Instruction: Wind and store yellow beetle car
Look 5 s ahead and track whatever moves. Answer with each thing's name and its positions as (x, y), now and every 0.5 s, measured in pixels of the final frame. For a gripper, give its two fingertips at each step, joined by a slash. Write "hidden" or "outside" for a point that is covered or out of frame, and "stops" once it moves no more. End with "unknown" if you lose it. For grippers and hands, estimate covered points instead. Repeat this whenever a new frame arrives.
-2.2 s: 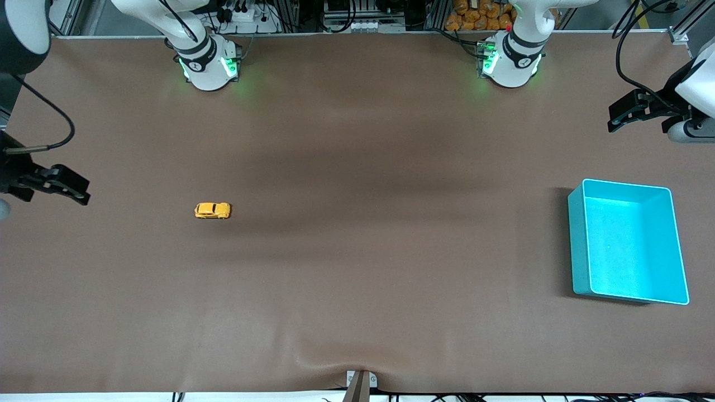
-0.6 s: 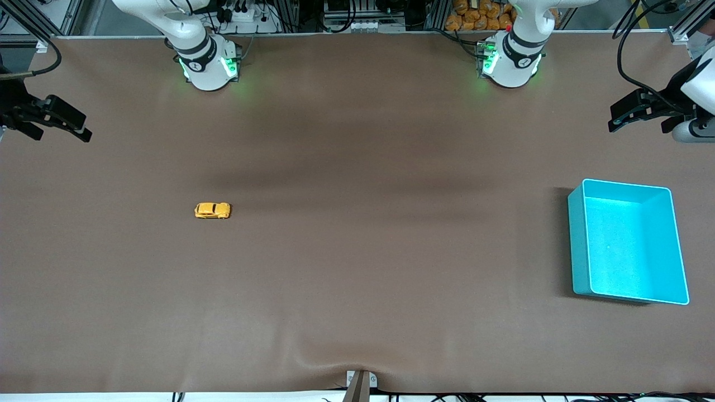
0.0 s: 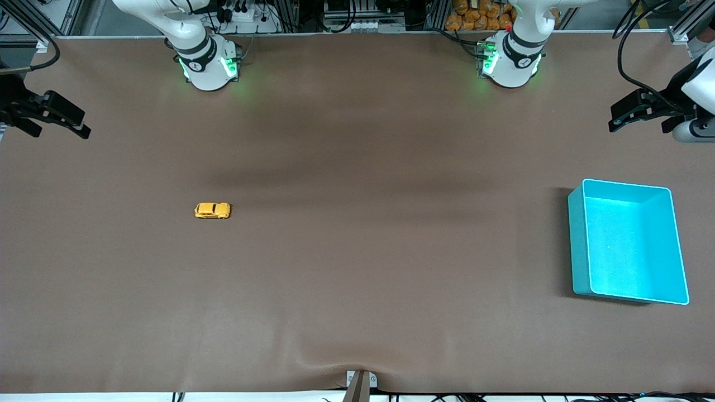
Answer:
yellow beetle toy car: (212, 210) (212, 210) (212, 210) (212, 210) (212, 210) (212, 210) (212, 210) (208, 210) (204, 211) (200, 211) (186, 211)
robot's right gripper: (42, 131)/(88, 132) (111, 161)/(150, 157) (154, 197)/(185, 183) (175, 216)/(192, 191) (192, 223)/(198, 199) (206, 224)/(209, 201) (212, 217)/(213, 204) (212, 217)/(213, 204) (211, 217)/(212, 204) (198, 217)/(199, 204) (184, 217)/(186, 204)

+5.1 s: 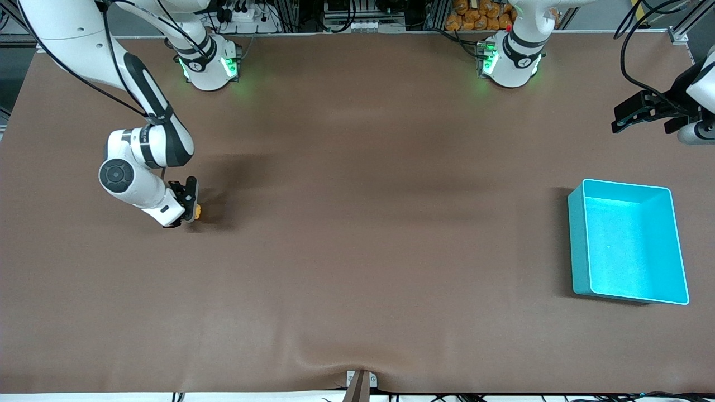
yellow beetle toy car: (183, 211) (175, 211) (166, 212) (157, 212) (144, 212) (132, 212) (127, 212) (244, 217) (364, 222) (477, 222) (543, 217)
robot's left gripper: (616, 129)/(664, 129) (615, 129)/(663, 129) (615, 129)/(663, 129) (615, 129)/(663, 129) (616, 129)/(664, 129) (614, 130)/(662, 130) (607, 134)/(654, 134) (592, 140)/(636, 140) (591, 142)/(636, 141) (592, 144)/(636, 143) (587, 149)/(629, 146)
robot's right gripper: (182, 217)/(183, 204) (171, 217)/(172, 204) (163, 218)/(164, 205) (153, 218)/(156, 205) (140, 218)/(142, 205) (127, 217)/(131, 204) (124, 217)/(128, 204) (107, 227)/(115, 200) (102, 222)/(111, 193) (95, 220)/(104, 191) (87, 213)/(98, 183)

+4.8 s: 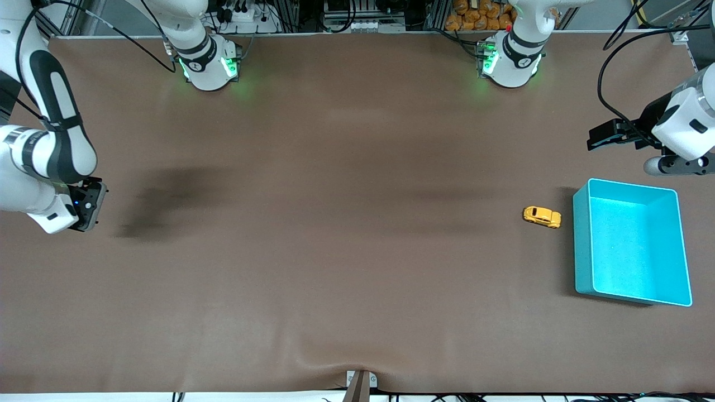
yellow beetle toy car: (543, 217) (543, 217) (543, 217) (543, 217) (543, 217) (543, 217) (543, 217) (544, 219) (547, 226) (597, 231) (640, 236)
robot's left gripper: (590, 146)/(634, 144) (594, 155)/(632, 145) (578, 181)/(607, 163) (560, 206)/(579, 181) (550, 219)/(560, 192) (548, 226)/(552, 198) (544, 228)/(548, 201) (542, 226)/(544, 213) (547, 233)/(552, 219) (592, 240)/(601, 229) (637, 239)/(651, 232)
robot's right gripper: (93, 219)/(103, 190) (78, 209)/(92, 176) (64, 188)/(88, 156) (11, 165)/(52, 139) outside/(24, 126) outside/(27, 112) (7, 101)/(57, 102) (25, 108)/(72, 108) (22, 107)/(71, 107) (17, 105)/(66, 105) (12, 104)/(62, 104)

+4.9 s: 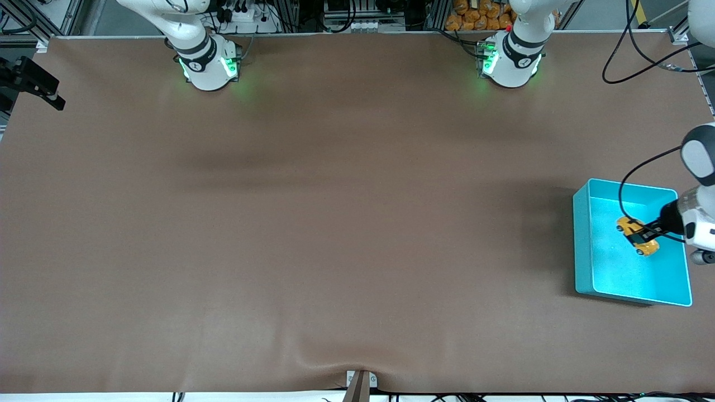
yellow beetle toy car: (638, 236) (645, 239) (636, 238) (629, 238) (625, 236) stops
robot's left gripper: (632, 239)/(645, 232) (638, 241)/(654, 238) (628, 238)/(644, 237) (621, 238)/(637, 238) (619, 236)/(635, 236) (615, 237)/(647, 239) (642, 234)/(680, 235) (647, 207)/(689, 207) (599, 172)/(644, 171) (614, 134)/(662, 133) (617, 121)/(666, 119)
robot's right gripper: (13, 104)/(62, 104) (11, 105)/(60, 105) (6, 110)/(55, 111) (17, 122)/(65, 124) (15, 128)/(61, 130) stops

